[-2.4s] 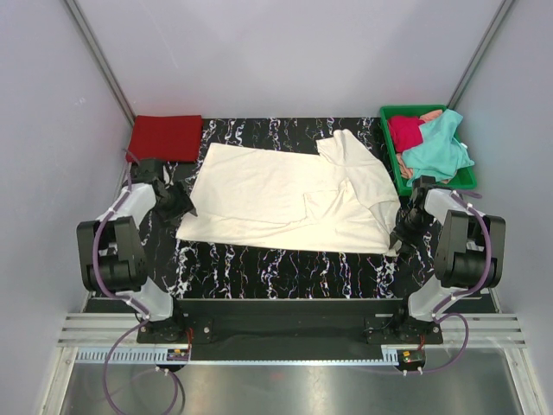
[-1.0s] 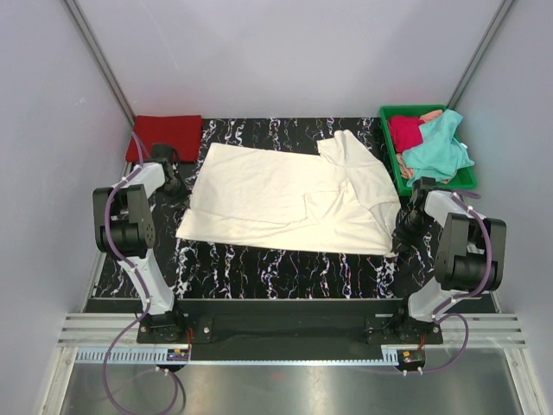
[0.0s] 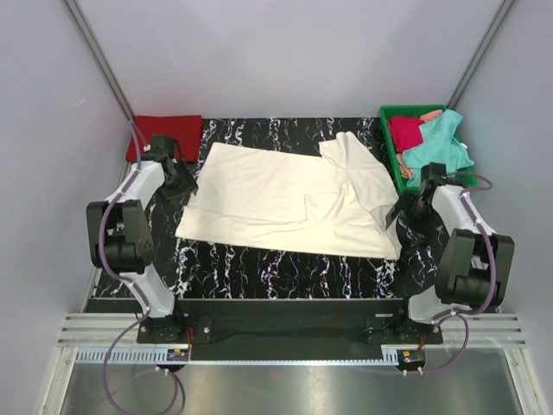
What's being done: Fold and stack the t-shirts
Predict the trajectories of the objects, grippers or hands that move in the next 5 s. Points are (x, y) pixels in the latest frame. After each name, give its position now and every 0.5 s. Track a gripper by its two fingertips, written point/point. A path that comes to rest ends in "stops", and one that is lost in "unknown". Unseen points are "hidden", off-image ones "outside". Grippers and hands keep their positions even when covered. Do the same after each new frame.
robot's left gripper: (176, 202)/(194, 194) (201, 218)/(209, 214) (217, 217)/(227, 213) (295, 195)/(306, 195) (304, 195)/(313, 194) (311, 194)/(312, 194) (304, 190)/(305, 190) (303, 189)/(303, 189) (291, 190)/(303, 188) (226, 200)/(235, 198) (202, 219)/(209, 216)
robot's right gripper: (388, 229)/(412, 246) (367, 183)/(379, 190) (347, 177)/(357, 181) (346, 178)/(354, 181) (347, 178)/(354, 182) (348, 180)/(351, 182) (348, 179)/(348, 179) (348, 175)/(348, 175) (352, 176)/(360, 179) (377, 230)/(377, 230) (387, 248)/(387, 248)

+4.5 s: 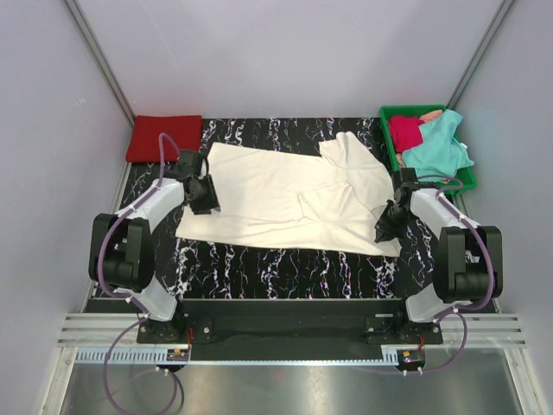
cream t-shirt: (296, 198) (295, 198) (295, 201) (282, 210) stops
robot's left gripper: (213, 212)/(221, 209) (200, 223)/(206, 219) (192, 232)/(198, 225) (178, 258)/(185, 248) (162, 234)/(176, 223) (167, 241)/(178, 234) (166, 235)/(176, 228) (165, 237)/(175, 230) (158, 244)/(174, 235) (160, 244)/(173, 237) (161, 240)/(174, 233)
robot's right gripper: (377, 241)/(377, 241) (388, 248)/(388, 248) (388, 248)/(388, 248) (378, 246)/(378, 246) (367, 209)/(390, 223) (342, 205)/(357, 211) (332, 174)/(341, 176) (327, 191)/(333, 192) (331, 191)/(331, 191) (329, 181)/(329, 181) (328, 182)/(328, 182)

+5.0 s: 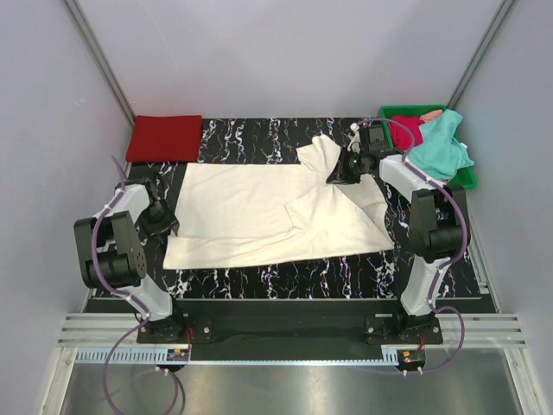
robot's left gripper: (162, 241)/(175, 234) (168, 240)/(174, 237) (171, 238)/(172, 237) (171, 238)/(172, 237) (169, 236)/(170, 235) (167, 231)/(168, 230) (167, 227)/(168, 226) (171, 225)/(172, 224) (172, 225)/(173, 224) (172, 226)/(173, 226) (168, 233)/(169, 233)
robot's right gripper: (328, 182)/(328, 182) (326, 185)/(327, 186) (323, 189)/(327, 190) (326, 192)/(326, 192) (336, 181)/(336, 181) (346, 187)/(346, 187) (354, 188)/(354, 188) (356, 191)/(356, 191) (357, 196)/(357, 196) (357, 197)/(357, 197) (362, 204)/(362, 204)

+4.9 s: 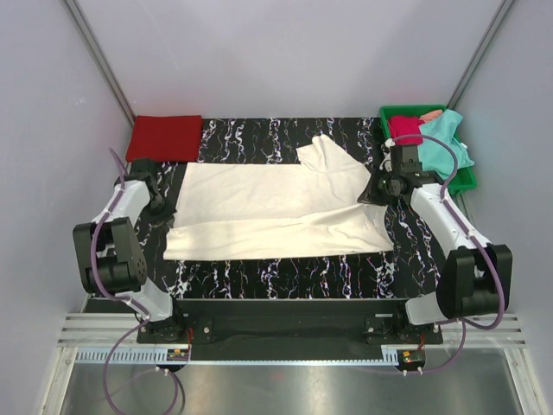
robot's left gripper: (169, 228)/(170, 227) (164, 246)/(165, 245) (162, 256)/(163, 255) (168, 235)/(169, 234) (171, 230)/(172, 229) (172, 229)/(173, 228) (173, 230)/(174, 229) (173, 230)/(174, 230) (173, 229)/(174, 229) (156, 233)/(177, 217) (189, 224)/(202, 215)
robot's right gripper: (359, 200)/(359, 200) (370, 224)/(370, 224) (372, 246)/(372, 246) (371, 235)/(371, 235) (370, 222)/(370, 222) (369, 219)/(369, 219) (367, 215)/(367, 215) (363, 204)/(363, 204) (356, 198)/(356, 198) (356, 200)/(356, 200) (354, 198)/(360, 202)

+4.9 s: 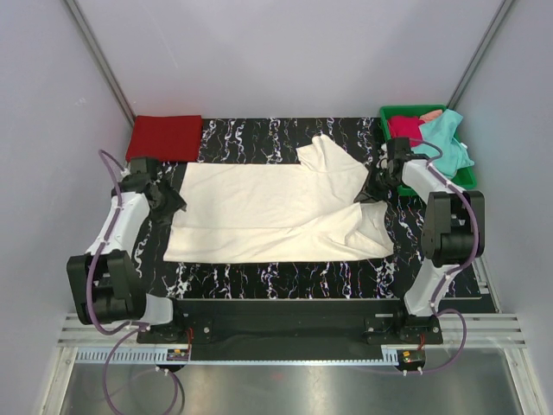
robot's left gripper: (170, 220)/(184, 209) (228, 230)/(242, 225) (246, 231)/(258, 229) (247, 230)/(259, 228) (246, 231)/(258, 230) (245, 236)/(256, 235) (244, 242)/(254, 241) (243, 242)/(252, 241) (249, 226)/(264, 225) (286, 222)/(300, 223) (272, 228)/(286, 228)
robot's right gripper: (356, 202)/(356, 202) (339, 194)/(362, 203) (336, 196)/(353, 202) (318, 204)/(329, 211) (330, 217)/(331, 217) (323, 213)/(323, 213) (325, 226)/(325, 226) (318, 251)/(346, 258) (334, 207)/(350, 213) (310, 226)/(328, 230) (310, 234)/(325, 235)

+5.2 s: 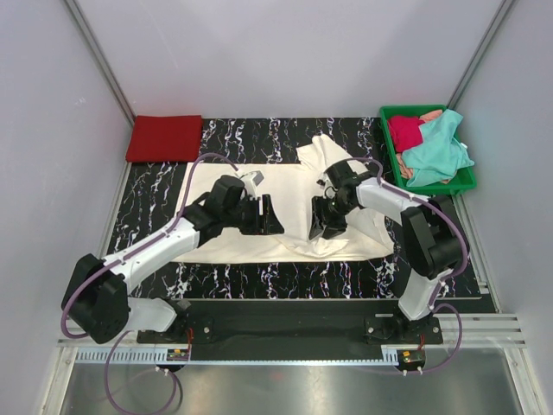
robot's left gripper: (269, 230)/(283, 230) (274, 236)/(291, 237) (310, 256)/(322, 266) (304, 269)/(313, 279) (309, 273)/(314, 279) (312, 276)/(312, 276) (307, 260)/(307, 260) (296, 223)/(296, 223) (293, 213)/(293, 213) (293, 205)/(293, 205) (297, 204)/(297, 204)
robot's right gripper: (310, 238)/(322, 239) (311, 251)/(321, 254) (348, 237)/(359, 246) (354, 240)/(365, 250) (355, 240)/(363, 248) (352, 242)/(358, 247) (350, 234)/(350, 234) (348, 208)/(348, 208) (351, 205)/(351, 205) (352, 195)/(352, 195) (354, 191)/(354, 191)

